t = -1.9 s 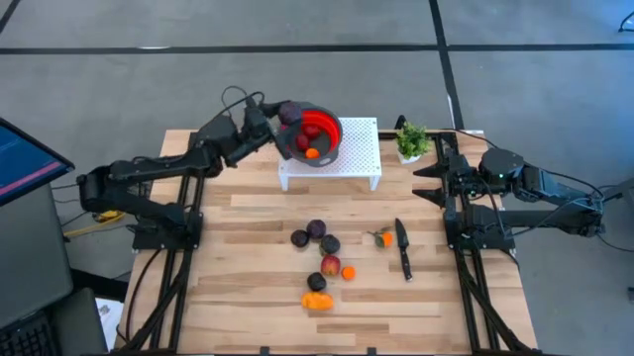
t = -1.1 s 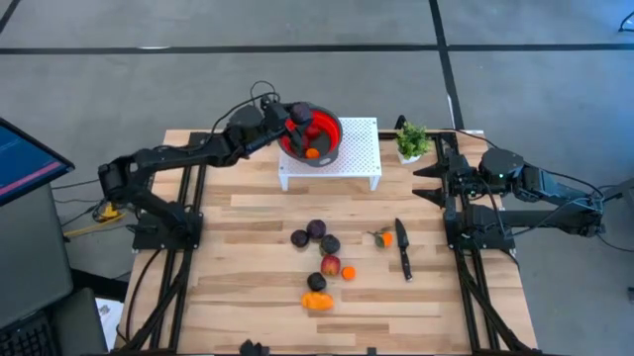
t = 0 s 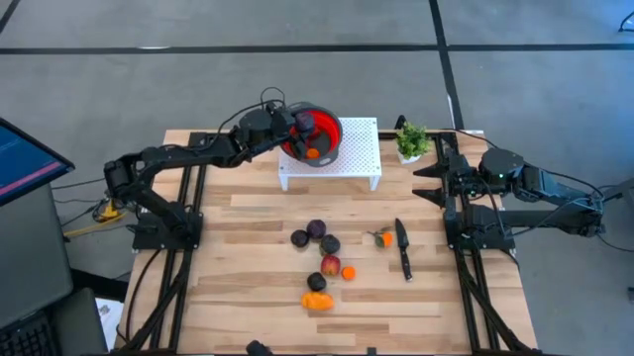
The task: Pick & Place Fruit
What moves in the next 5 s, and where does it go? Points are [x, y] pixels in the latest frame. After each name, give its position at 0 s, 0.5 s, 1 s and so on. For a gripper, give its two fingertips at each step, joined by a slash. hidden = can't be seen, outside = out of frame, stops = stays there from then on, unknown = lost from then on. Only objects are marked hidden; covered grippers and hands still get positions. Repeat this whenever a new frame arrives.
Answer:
robot's left gripper: [304, 113]/[315, 127] [302, 109]/[316, 129] [288, 94]/[305, 114] [295, 117]/[307, 144] [307, 152]/[313, 182] [322, 175]/[325, 205] [328, 185]/[331, 214] [323, 191]/[325, 219] [322, 202]/[322, 229] [319, 202]/[319, 229] [313, 216]/[312, 242]

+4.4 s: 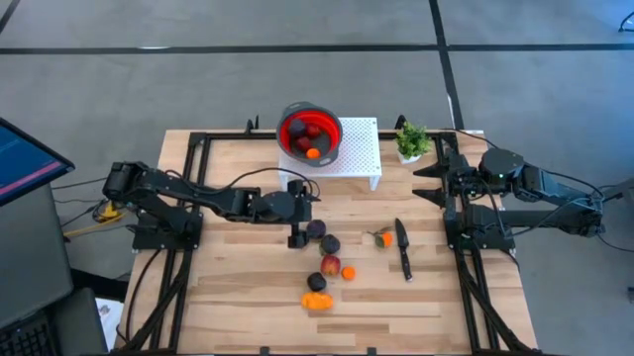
small dark plum: [300, 238] [300, 238] [300, 238] [300, 238] [300, 238] [300, 238] [300, 238] [300, 238] [300, 237] [300, 225] [306, 183]
robot's left gripper: [321, 201]/[322, 228] [315, 215]/[314, 241] [302, 221]/[301, 245] [305, 228]/[304, 251] [304, 225]/[303, 248] [306, 230]/[304, 253] [306, 230]/[304, 252] [306, 229]/[304, 252] [306, 232]/[305, 249] [307, 222]/[307, 239] [312, 172]/[317, 190]

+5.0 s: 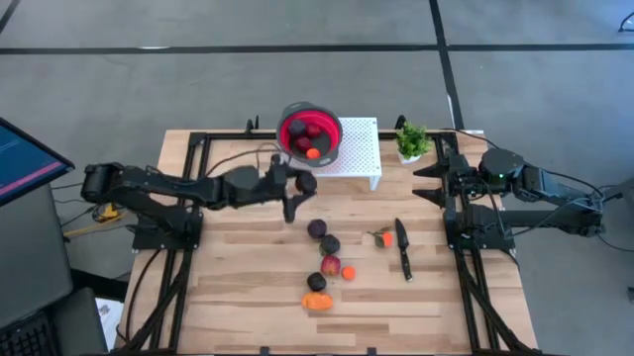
small dark plum: [306, 183] [302, 128] [310, 132] [312, 133] [313, 141] stops
robot's left gripper: [312, 172]/[317, 190] [304, 116]/[315, 133] [313, 121]/[323, 137] [314, 123]/[324, 138] [315, 122]/[327, 143] [312, 121]/[324, 145] [308, 133]/[317, 157] [308, 144]/[315, 171] [317, 155]/[323, 183] [331, 164]/[337, 191] [337, 172]/[342, 199]

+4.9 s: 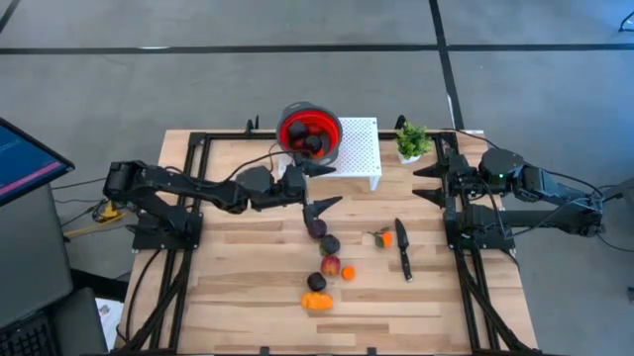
purple plum: [317, 228] [317, 228] [317, 228] [317, 228] [317, 228] [317, 228] [317, 229] [317, 230] [316, 230] [314, 227] [317, 175]
robot's left gripper: [337, 170]/[343, 197] [336, 179]/[341, 205] [337, 179]/[342, 206] [324, 175]/[331, 198] [317, 197]/[316, 221] [319, 209]/[316, 232] [318, 220]/[314, 242] [323, 224]/[318, 244] [323, 226]/[320, 243] [322, 223]/[320, 240] [321, 154]/[327, 174]

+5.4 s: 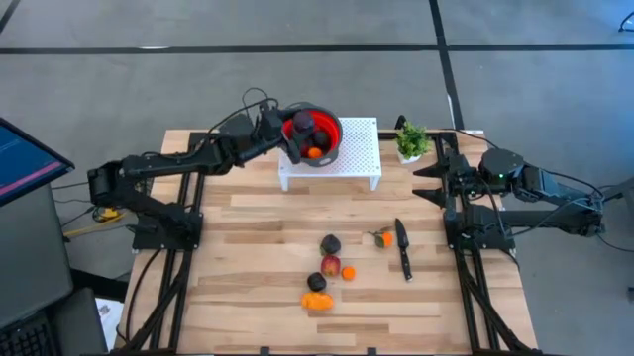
purple plum: [303, 122] [308, 127] [315, 137] [319, 144] stops
robot's left gripper: [303, 111]/[315, 128] [308, 116]/[319, 131] [308, 115]/[320, 132] [303, 109]/[317, 127] [323, 171]/[321, 198] [317, 192]/[313, 218] [300, 176]/[301, 201] [286, 164]/[289, 189] stops
robot's right gripper: [411, 191]/[412, 174] [411, 191]/[412, 174] [411, 191]/[412, 174] [411, 191]/[412, 174] [411, 191]/[412, 174] [411, 191]/[412, 174] [410, 184]/[411, 167] [394, 179]/[396, 163] [377, 193]/[380, 178] [373, 220]/[376, 205] [379, 244]/[382, 229]

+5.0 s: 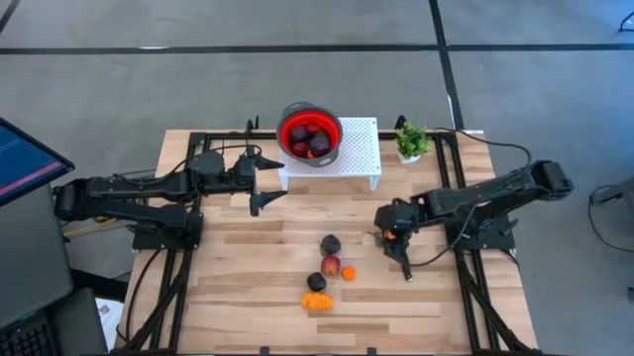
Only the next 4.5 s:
mandarin with leaves: [384, 239] [384, 239] [384, 239] [383, 238] [377, 234] [352, 212] [333, 164] [325, 119] stops
robot's right gripper: [379, 244]/[382, 229] [382, 248]/[386, 233] [381, 246]/[384, 233] [380, 244]/[382, 234] [375, 241]/[376, 231] [347, 223]/[347, 212] [327, 162]/[328, 150] [317, 126]/[320, 115] stops

